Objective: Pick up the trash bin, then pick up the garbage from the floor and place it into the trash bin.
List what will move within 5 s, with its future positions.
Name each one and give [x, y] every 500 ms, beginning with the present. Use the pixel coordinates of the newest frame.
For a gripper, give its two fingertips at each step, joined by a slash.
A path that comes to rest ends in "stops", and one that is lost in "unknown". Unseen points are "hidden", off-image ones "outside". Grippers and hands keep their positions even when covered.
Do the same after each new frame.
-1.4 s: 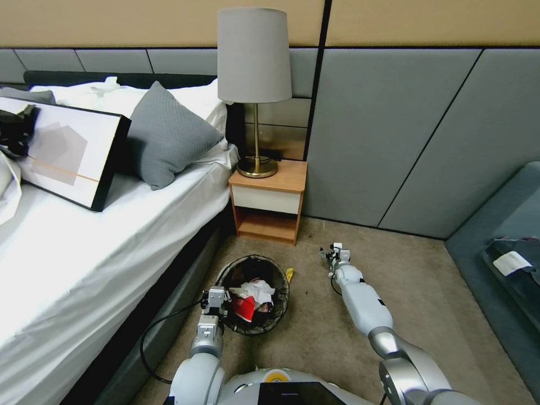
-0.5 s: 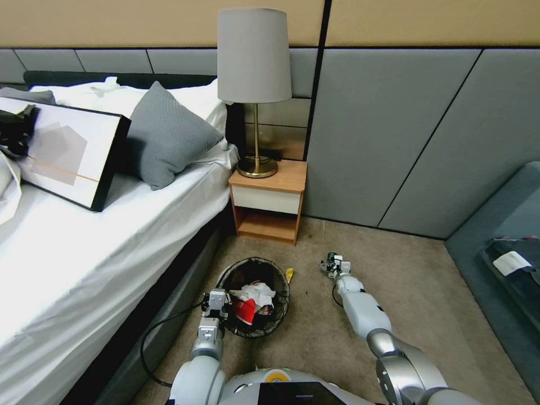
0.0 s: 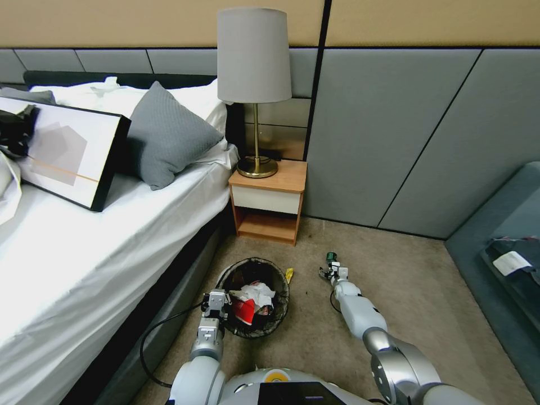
clear plastic bottle with green label: [332, 263] [332, 255] [333, 246] [333, 238] [296, 254] [259, 270] [255, 278] [255, 283] [258, 284] stops
robot's right gripper: [335, 269]/[320, 268] [330, 267]/[325, 267] [331, 266]/[326, 266] [335, 244]/[329, 244] [306, 246]/[299, 249] [268, 278]/[261, 283] [261, 289]/[254, 294] [266, 291]/[257, 299] [273, 286]/[252, 304] [276, 275]/[252, 296] [323, 238]/[287, 252]

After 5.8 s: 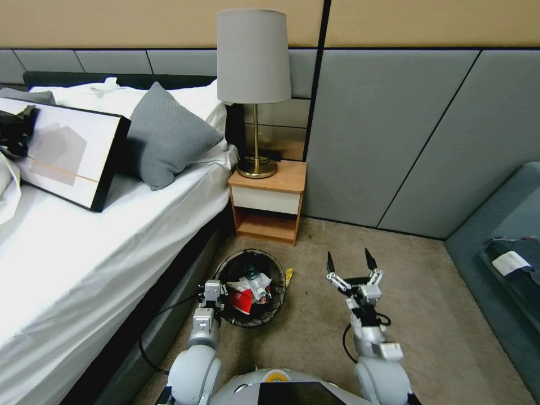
yellow snack wrapper: [288, 279] [288, 279] [288, 279] [288, 279] [288, 279] [289, 278] [291, 275] [291, 272] [292, 267] [296, 264] [296, 249]
robot's right gripper: [363, 253]/[327, 258] [339, 230]/[312, 231] [305, 253]/[285, 253] [295, 271]/[277, 273] [295, 281]/[277, 284] [291, 281]/[280, 283] [285, 281]/[284, 281] [286, 280]/[285, 280] [287, 275]/[287, 275] [293, 268]/[293, 268] [296, 257]/[296, 257]

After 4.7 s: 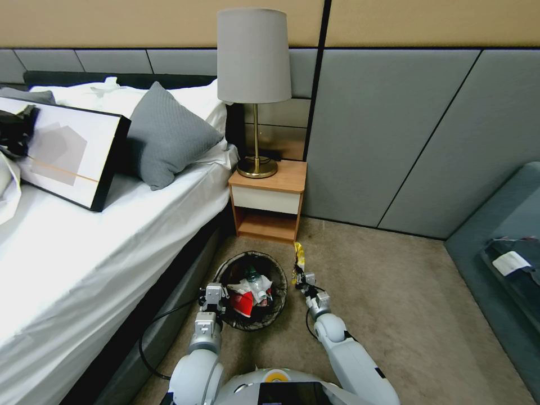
trash bin with black liner: [251, 290] [250, 291] [250, 291] [251, 291] [251, 290] [250, 289] [251, 290] [252, 291] [252, 295] [255, 305] [261, 317]
clear plastic bottle with green label: [256, 284] [256, 286] [257, 287] [258, 287] [259, 287] [259, 287] [261, 292] [262, 294] [262, 297] [265, 307] [271, 319]
yellow snack wrapper: [298, 262] [294, 240] [276, 254] [258, 268] [249, 277] [251, 280] [245, 282] [246, 284] [247, 290] [249, 299] [256, 310]
robot's left gripper: [221, 276]/[222, 276] [221, 277]/[222, 277] [223, 278]/[224, 278] [224, 278]/[224, 278] [223, 276]/[224, 276] [221, 274]/[222, 274] [222, 275]/[223, 275] [223, 276]/[224, 277] [224, 280]/[225, 280] [226, 286]/[227, 286] [234, 293]/[234, 293]
robot's right gripper: [295, 266]/[295, 266] [292, 247]/[292, 248] [261, 257]/[261, 257] [242, 282]/[242, 282] [250, 287]/[250, 287] [255, 288]/[252, 291] [261, 282]/[245, 298] [269, 271]/[245, 293] [314, 229]/[278, 242] [352, 239]/[314, 243] [363, 237]/[323, 242]

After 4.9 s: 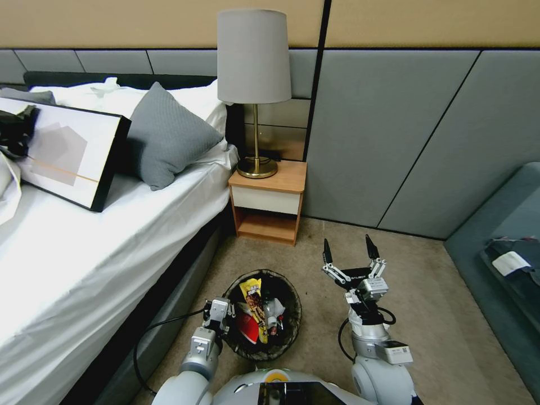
trash bin with black liner: [260, 316] [266, 321] [267, 321] [269, 322] [271, 327] [273, 332] [273, 332] [272, 332] [272, 330] [271, 327] [269, 322]
clear plastic bottle with green label: [270, 318] [274, 322] [275, 322] [277, 324] [282, 328] [292, 330] [291, 330] [291, 330] [291, 329] [290, 326] [289, 321]
yellow snack wrapper: [255, 309] [259, 314] [260, 314] [261, 315] [264, 319] [266, 325] [265, 325] [265, 325] [264, 323] [263, 320] [263, 316]
robot's left gripper: [232, 292]/[233, 292] [235, 295]/[236, 296] [236, 296]/[237, 296] [237, 295]/[238, 295] [240, 299]/[241, 299] [242, 303]/[243, 303] [242, 303]/[243, 303] [242, 303]/[243, 303] [242, 302]/[243, 302] [241, 300]/[242, 300] [239, 296]/[240, 296]
robot's right gripper: [364, 237]/[324, 241] [357, 238]/[319, 243] [354, 238]/[316, 244] [350, 239]/[312, 246] [349, 237]/[311, 245] [349, 236]/[311, 244] [347, 236]/[309, 244] stops

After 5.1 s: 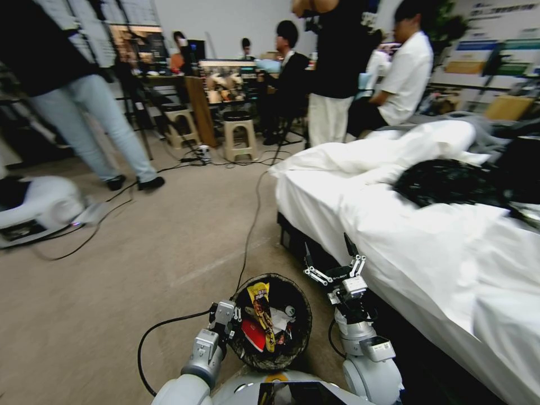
trash bin with black liner: [269, 321] [270, 320] [270, 318] [271, 315] [272, 313] [280, 317] [290, 322] [277, 288] [251, 265] [234, 258] [222, 262]
clear plastic bottle with green label: [289, 321] [289, 318] [289, 315] [290, 312] [292, 310] [303, 315] [317, 321] [305, 287] [278, 262] [263, 255] [248, 259]
yellow snack wrapper: [262, 316] [263, 313] [263, 310] [264, 308] [265, 306] [273, 310] [283, 316] [269, 283] [243, 262] [228, 256] [216, 260]
robot's left gripper: [239, 295]/[240, 295] [240, 294]/[241, 294] [239, 290]/[240, 290] [240, 288]/[240, 288] [240, 286]/[241, 286] [259, 297]/[260, 297] [257, 292]/[258, 292] [238, 265]/[239, 265] [214, 251]/[215, 251] [197, 248]/[198, 248] [187, 260]/[188, 259]
robot's right gripper: [343, 235]/[304, 245] [342, 236]/[304, 246] [337, 237]/[299, 248] [337, 237]/[299, 248] [337, 237]/[299, 248] [338, 237]/[300, 248] [339, 237]/[301, 247] [338, 239]/[300, 249] [336, 239]/[297, 251] stops

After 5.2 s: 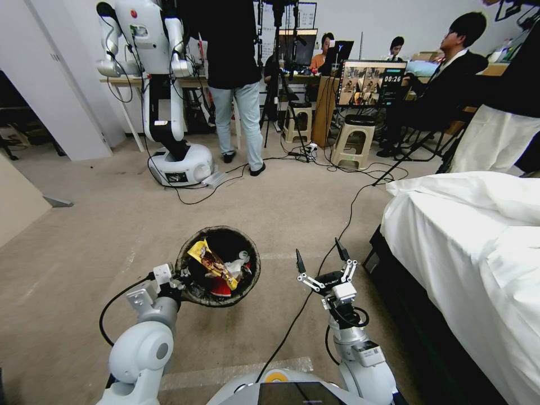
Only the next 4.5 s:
trash bin with black liner: [218, 267] [214, 275] [213, 280] [214, 282] [216, 285] [209, 289] [201, 294] stops
clear plastic bottle with green label: [243, 263] [239, 272] [237, 278] [237, 280] [238, 282] [229, 285] [217, 287] stops
yellow snack wrapper: [213, 264] [209, 271] [208, 277] [210, 279] [211, 281] [209, 278] [205, 274] stops
robot's left gripper: [187, 265]/[188, 265] [186, 274]/[186, 274] [183, 282]/[184, 281] [186, 282]/[186, 282] [186, 282]/[187, 281] [179, 285]/[196, 279] [177, 287]/[198, 278] [176, 284]/[197, 276] [170, 247]/[204, 247] [189, 246]/[225, 251]

